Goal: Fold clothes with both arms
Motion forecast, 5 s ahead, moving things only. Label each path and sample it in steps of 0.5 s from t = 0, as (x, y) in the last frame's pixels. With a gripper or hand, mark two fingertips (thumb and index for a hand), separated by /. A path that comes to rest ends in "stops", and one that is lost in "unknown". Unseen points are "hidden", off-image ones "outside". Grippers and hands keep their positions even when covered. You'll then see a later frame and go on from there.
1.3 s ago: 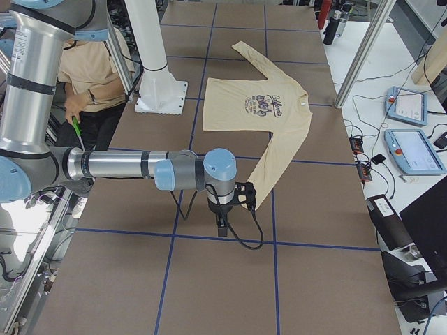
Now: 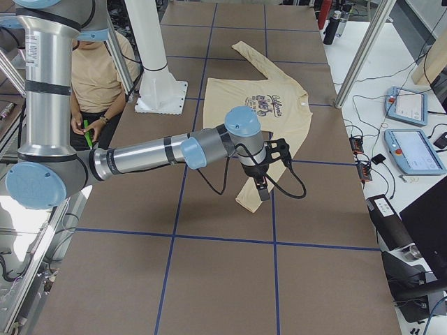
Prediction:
robot's right gripper: (260, 176)/(266, 198) (260, 166)/(269, 186) (256, 166)/(261, 184) (254, 188)/(256, 207) (252, 198)/(253, 214) (250, 199)/(252, 213) (251, 201)/(252, 212) (251, 203)/(252, 211) (251, 207)/(251, 210) (256, 201)/(256, 201) (271, 162)/(271, 162)

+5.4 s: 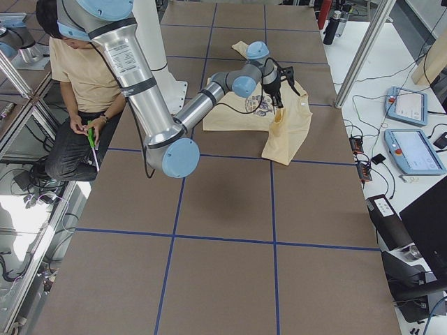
yellow long-sleeved shirt: (263, 107) (261, 103) (260, 100) stops
green-handled grabber tool: (93, 145) (93, 145) (92, 143) (88, 138) (85, 133) (85, 132) (86, 133) (87, 133) hidden hidden hidden
hand on the left: (84, 128)/(87, 134) (86, 125)/(87, 132) (84, 121)/(83, 130) (79, 119)/(77, 128) (73, 117)/(70, 126) (75, 115)/(71, 124) (79, 114)/(76, 124) (83, 113)/(80, 123) outside outside outside
hand on the right: (86, 128)/(93, 141) (87, 128)/(93, 140) (88, 127)/(93, 138) (90, 125)/(94, 133) (92, 122)/(94, 128) outside outside outside outside outside outside
robot's left gripper: outside outside outside outside outside outside/(268, 5) (260, 19)/(256, 24) (251, 23)/(248, 28) (246, 31)/(244, 37) (245, 35)/(244, 39) (244, 39)/(243, 42)
robot's right gripper: (281, 112)/(281, 112) (285, 78)/(285, 78) (280, 61)/(280, 61) (275, 56)/(275, 56) (279, 45)/(279, 53) (290, 54)/(291, 64) (283, 83)/(287, 95) (268, 113)/(275, 128) (259, 130)/(266, 148) stops

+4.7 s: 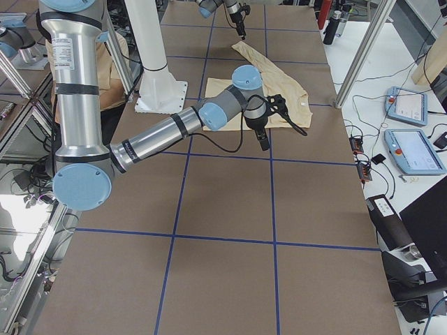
robot's left gripper: (245, 37)/(244, 41) (243, 39)/(242, 43) (242, 40)/(241, 44) (242, 41)/(241, 45) (242, 42)/(241, 45) (242, 44)/(242, 44) (244, 40)/(244, 40) (259, 45)/(259, 45) (274, 54)/(274, 54) (290, 69)/(290, 69) (293, 92)/(293, 92)
robot's right gripper: (258, 132)/(265, 149) (258, 132)/(265, 150) (259, 132)/(266, 149) (259, 131)/(266, 149) (259, 131)/(266, 149) (259, 131)/(266, 149) (260, 131)/(267, 149) (261, 133)/(268, 151) (261, 134)/(267, 151) (261, 138)/(268, 157) (263, 143)/(270, 162)

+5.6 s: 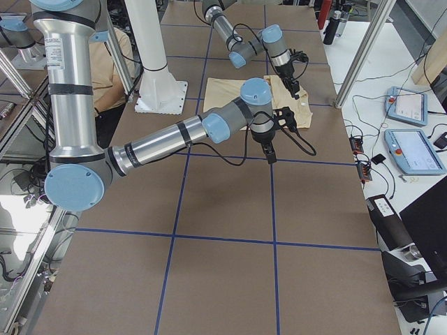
hand on the left: outside outside outside (80, 115)/(78, 121) (80, 115)/(78, 121) (80, 115)/(78, 121) (72, 88)/(69, 90) (63, 56)/(59, 53) (58, 35)/(53, 29) (66, 44)/(61, 38) (70, 49)/(67, 45)
hand on the right: outside outside outside (78, 114)/(78, 122) (77, 114)/(77, 122) (77, 114)/(77, 122) (75, 113)/(74, 121) (72, 113)/(70, 120) (70, 112)/(67, 119) stops
robot's left gripper: (295, 98)/(297, 99) (283, 92)/(286, 97) (268, 75)/(266, 80) (252, 61)/(248, 66) (236, 64)/(233, 70) (221, 72)/(219, 77) (213, 77)/(212, 81) (211, 78)/(210, 81) stops
robot's right gripper: (264, 143)/(271, 162) (264, 130)/(270, 149) (253, 108)/(255, 126) (230, 104)/(231, 119) (221, 111)/(221, 126) stops

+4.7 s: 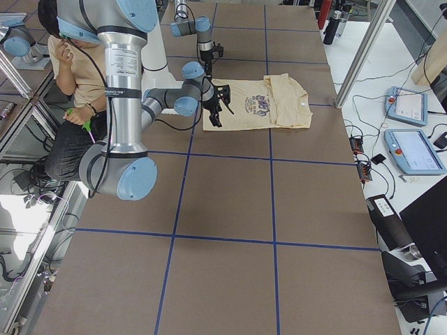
yellow long-sleeved shirt: (258, 103) (258, 103) (258, 103) (258, 103) (258, 103) (258, 103) (258, 103) (258, 103) (255, 101) (251, 99) (247, 99)
hand on the left: (69, 48)/(65, 43) (72, 51)/(69, 46) (74, 51)/(73, 48) (75, 48)/(72, 43) (76, 46)/(72, 41) (77, 46)/(74, 41) (78, 47)/(75, 42) (78, 47)/(75, 42) stops
robot's left gripper: (211, 80)/(211, 81) (210, 79)/(210, 80) (210, 77)/(210, 78) (209, 77)/(209, 77) (209, 77)/(209, 78) (209, 78)/(209, 78) (208, 78)/(208, 78) (208, 78)/(208, 78) (206, 73)/(206, 73) (194, 52)/(194, 52) (191, 45)/(191, 45)
robot's right gripper: (220, 112)/(220, 126) (220, 112)/(220, 127) (217, 114)/(216, 128) (213, 120)/(212, 132) (210, 125)/(210, 132) (207, 127)/(207, 132) (206, 128)/(206, 132) (206, 129)/(206, 129) (203, 111)/(203, 111) (189, 89)/(189, 89) (191, 86)/(191, 86)

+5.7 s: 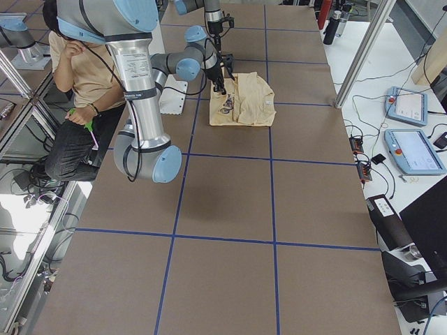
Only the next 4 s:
hand on the left: (81, 47)/(79, 43) (76, 47)/(74, 43) (73, 47)/(70, 42) (70, 46)/(66, 42) (70, 47)/(67, 42) (74, 47)/(70, 42) (77, 48)/(74, 43) (74, 59)/(72, 59) (71, 70)/(71, 74)
robot's left gripper: (219, 58)/(219, 58) (235, 51)/(235, 51) (249, 56)/(249, 56) (258, 64)/(258, 64) (261, 68)/(261, 68) (262, 66)/(263, 70) (255, 59)/(253, 65) (236, 69)/(234, 75) (229, 76)/(228, 81)
robot's right gripper: (223, 94)/(223, 94) (241, 97)/(241, 97) (253, 101)/(253, 101) (261, 108)/(261, 109) (264, 117)/(264, 118) (268, 109)/(268, 115) (268, 102)/(269, 114) stops

